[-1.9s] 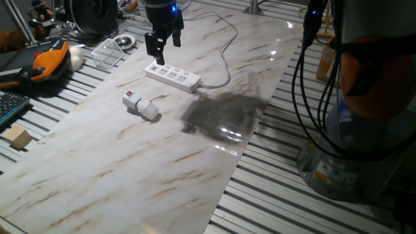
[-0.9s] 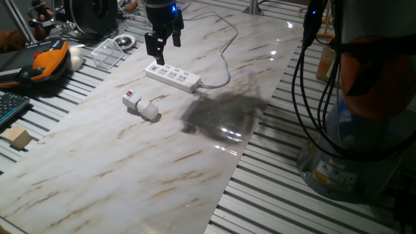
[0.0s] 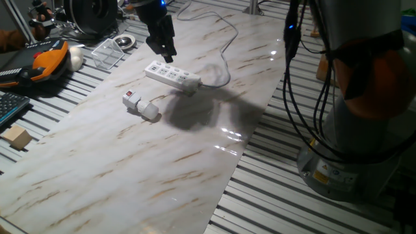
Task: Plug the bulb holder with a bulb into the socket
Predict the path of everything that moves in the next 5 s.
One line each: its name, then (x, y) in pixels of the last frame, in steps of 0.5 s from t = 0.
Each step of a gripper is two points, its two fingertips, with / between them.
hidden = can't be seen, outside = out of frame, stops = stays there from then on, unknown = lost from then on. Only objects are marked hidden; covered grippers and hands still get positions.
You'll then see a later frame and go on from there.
black two-finger gripper: (169, 62)/(174, 54) (171, 59)/(173, 54) (171, 59)/(173, 54) (171, 60)/(173, 54) (171, 59)/(173, 53) (168, 61)/(171, 55) (147, 75)/(153, 68) (135, 85)/(145, 76) (133, 88)/(143, 77) (133, 88)/(143, 77) (130, 89)/(140, 79)

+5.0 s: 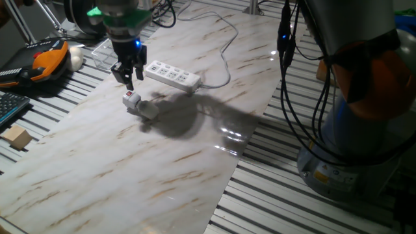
white bulb holder with bulb: (140, 105) (140, 105) (140, 105) (140, 105) (140, 105) (140, 105) (141, 105) (141, 103) (144, 96) (150, 93) (154, 90)
black two-finger gripper: (130, 89)/(140, 79) (127, 95)/(136, 84) (126, 98)/(135, 86) (124, 100)/(137, 86) (124, 102)/(137, 87) (124, 105)/(138, 90) (127, 106)/(136, 93) (127, 103)/(135, 92) (131, 96)/(139, 86) (137, 91)/(147, 82) (141, 87)/(153, 78)

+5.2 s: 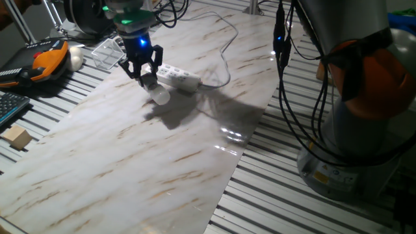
white bulb holder with bulb: (155, 88) (155, 89) (156, 84) (156, 85) (155, 86) (154, 85) (156, 82) (162, 78) (168, 76) (171, 75) (173, 75)
black two-finger gripper: (142, 85)/(155, 77) (144, 84)/(158, 77) (147, 78)/(161, 73) (149, 77)/(164, 75) (150, 77)/(165, 76) (151, 76)/(165, 77) (155, 73)/(168, 76) (162, 69)/(175, 73) (168, 66)/(181, 71) (171, 64)/(184, 69) (173, 64)/(186, 69)

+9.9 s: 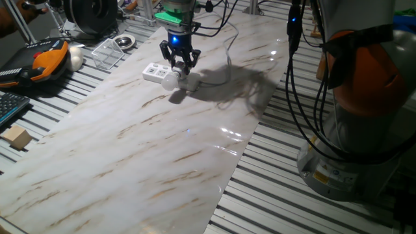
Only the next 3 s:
black two-finger gripper: (173, 70)/(187, 75) (169, 66)/(186, 70) (162, 64)/(180, 69) (165, 71)/(171, 72) (162, 68)/(165, 69) stops

